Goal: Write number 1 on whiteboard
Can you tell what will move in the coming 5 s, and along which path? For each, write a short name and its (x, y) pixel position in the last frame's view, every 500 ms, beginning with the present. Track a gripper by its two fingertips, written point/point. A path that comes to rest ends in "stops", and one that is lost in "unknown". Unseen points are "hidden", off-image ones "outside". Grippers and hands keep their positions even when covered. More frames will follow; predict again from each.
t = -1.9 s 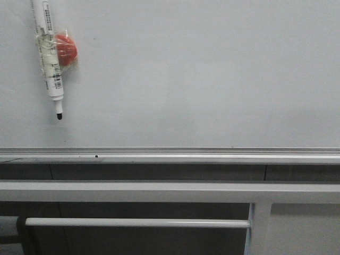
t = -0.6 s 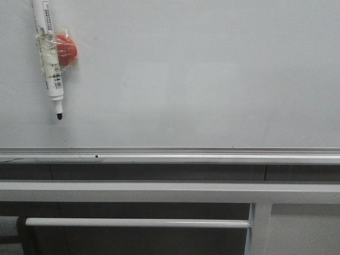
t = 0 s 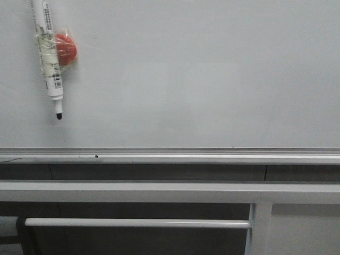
white marker with taped red magnet: (47, 41) (47, 41) (47, 41) (47, 41) (47, 41) (47, 41) (47, 41) (50, 44) (55, 65) (77, 78) (99, 91)
left gripper: outside outside outside outside outside outside (83, 103)/(42, 130) (68, 96)/(36, 126) (59, 120)/(65, 124) (64, 124)/(69, 135) (69, 129)/(73, 146)

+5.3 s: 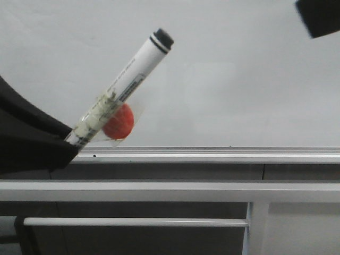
white marker with taped red magnet: (113, 99) (113, 103) (113, 106) (114, 105) (122, 84) (129, 62) (245, 57) (296, 42) (305, 19) (282, 73) (268, 118)
left gripper: (72, 132)/(75, 153) (69, 131)/(72, 154) (67, 131)/(68, 154) (60, 125)/(60, 154) (36, 99)/(34, 151) (12, 73)/(8, 147) outside outside outside outside outside
right gripper: (304, 20)/(321, 27) (240, 47)/(256, 51) (176, 73)/(191, 76) (128, 91)/(141, 92) (138, 71)/(152, 72) (149, 52)/(162, 53) (276, 55)/(286, 55) (329, 43)/(337, 42) (334, 20)/(339, 19) (297, 76)/(306, 73) (283, 122)/(292, 115)

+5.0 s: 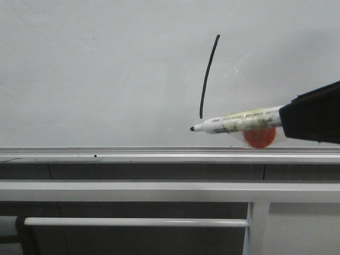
white marker with taped red magnet: (268, 118) (226, 107) (183, 95) (148, 85) (147, 80) (146, 77) (145, 78) (140, 68) (92, 34) (55, 35) (86, 68)
left gripper: outside outside outside (100, 52)/(106, 103) (104, 64)/(108, 107) (107, 75)/(109, 108) (106, 83)/(106, 108) (103, 83)/(106, 104) (75, 63)/(80, 76) (54, 73)/(54, 83) (86, 111)/(81, 137)
right gripper: (283, 122)/(292, 115) (241, 106)/(251, 101) (200, 90)/(211, 87) (166, 77)/(178, 76) (165, 72)/(176, 72) (164, 68)/(175, 68) (149, 54)/(194, 58) (126, 35)/(223, 45) outside outside outside

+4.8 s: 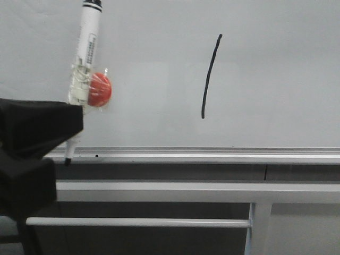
white marker with taped red magnet: (83, 73) (92, 60) (76, 40) (69, 54) (68, 59) stops
left gripper: (82, 116)/(74, 133) (91, 103)/(91, 145) (83, 82)/(94, 106) (79, 78)/(96, 101) (59, 90)/(69, 116) (38, 76)/(27, 117) outside outside outside outside outside

